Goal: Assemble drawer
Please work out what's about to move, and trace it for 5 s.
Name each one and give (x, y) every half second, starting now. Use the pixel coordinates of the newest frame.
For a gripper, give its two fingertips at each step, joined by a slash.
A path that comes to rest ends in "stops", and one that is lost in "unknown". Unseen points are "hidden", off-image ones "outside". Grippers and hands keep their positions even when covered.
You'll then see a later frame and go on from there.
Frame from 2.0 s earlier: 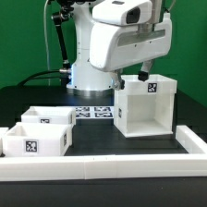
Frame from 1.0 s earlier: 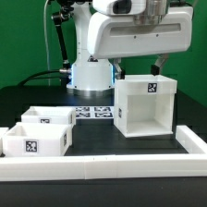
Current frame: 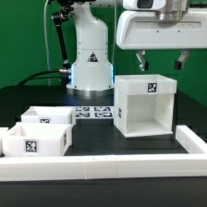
white drawer housing: (145, 105) (145, 105) (145, 105) (145, 105) (145, 105) (138, 106) (127, 110) (136, 119) (141, 122) (143, 121) (146, 120)
gripper: (148, 69)/(176, 69) (150, 75)/(177, 73) (155, 84)/(181, 82) (159, 83)/(176, 82) (167, 83)/(168, 82) (165, 83)/(167, 83) (150, 86)/(152, 86) (161, 94)/(163, 94) (169, 97)/(171, 97) (173, 98)/(175, 98) (176, 98)/(178, 98)

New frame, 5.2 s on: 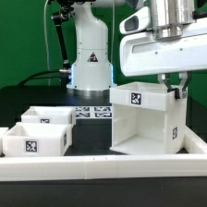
white drawer housing: (148, 119) (154, 120) (167, 123) (170, 125) stops
gripper: (176, 98)/(178, 98) (170, 99)/(172, 99) (176, 105)/(177, 105) (179, 107)/(180, 107) (170, 99)/(187, 101) (155, 78)/(188, 74) (149, 79)/(186, 75) (129, 82)/(167, 77) (85, 90)/(122, 86) (63, 104)/(100, 100) (56, 115)/(92, 113)

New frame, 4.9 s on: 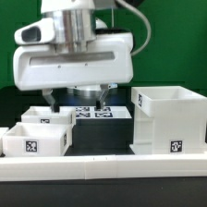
white drawer tray: (37, 142) (37, 142) (37, 142) (37, 142) (37, 142) (36, 142) (38, 141) (45, 140) (54, 142) (63, 143) (74, 143)
gripper: (62, 109)/(98, 106) (47, 131)/(82, 129) (45, 136)/(80, 134) (47, 144)/(81, 143) (52, 145)/(78, 145) (63, 145)/(67, 145) (64, 145)/(66, 145) (69, 138)/(71, 137) (69, 138)/(70, 138) (73, 139)/(74, 138) (74, 137)/(75, 136)

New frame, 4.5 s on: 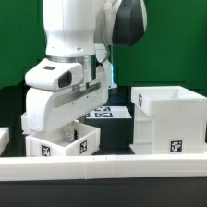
white drawer tray: (63, 143) (74, 143) (84, 143) (103, 143) (100, 143) (97, 143) (112, 143) (120, 144) (123, 144) stops
gripper: (73, 139)/(74, 138) (74, 137)/(75, 136) (73, 136)/(73, 135) (90, 137)/(90, 136) (89, 138)/(89, 137) (88, 137)/(88, 136) (101, 139)/(101, 138) (105, 140)/(104, 139) (110, 141)/(110, 140) (111, 142)/(111, 141) (107, 142)/(107, 141)

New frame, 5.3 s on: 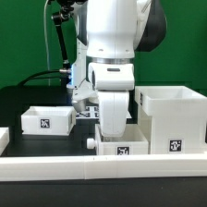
white drawer tray: (121, 144) (130, 144) (131, 144) (132, 145) (132, 146) (132, 146) (132, 146) (140, 145) (152, 144) (164, 143) (165, 143)
gripper: (107, 142)/(107, 141) (114, 142)/(114, 141) (119, 142)/(118, 141) (118, 141)/(117, 140) (120, 137)/(117, 126) (100, 130)/(95, 119) (91, 139)/(85, 127) (103, 153)/(97, 138) (123, 153)/(117, 138) (138, 151)/(131, 136) (122, 148)/(116, 133)

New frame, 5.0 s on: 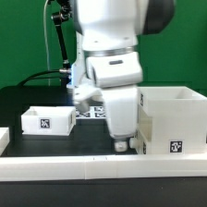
white drawer tray: (49, 121) (49, 121) (49, 121) (49, 121) (49, 121) (49, 121) (49, 121) (49, 121) (49, 121) (49, 121) (66, 120)
gripper: (122, 148)/(116, 133) (78, 130)/(80, 118) (59, 107)/(64, 99) (55, 108)/(68, 99) (53, 111)/(76, 104) (54, 114)/(81, 109) (49, 109)/(79, 107) (54, 117)/(82, 115) (58, 125)/(86, 123) (65, 124)/(78, 124) (75, 123)/(77, 123)

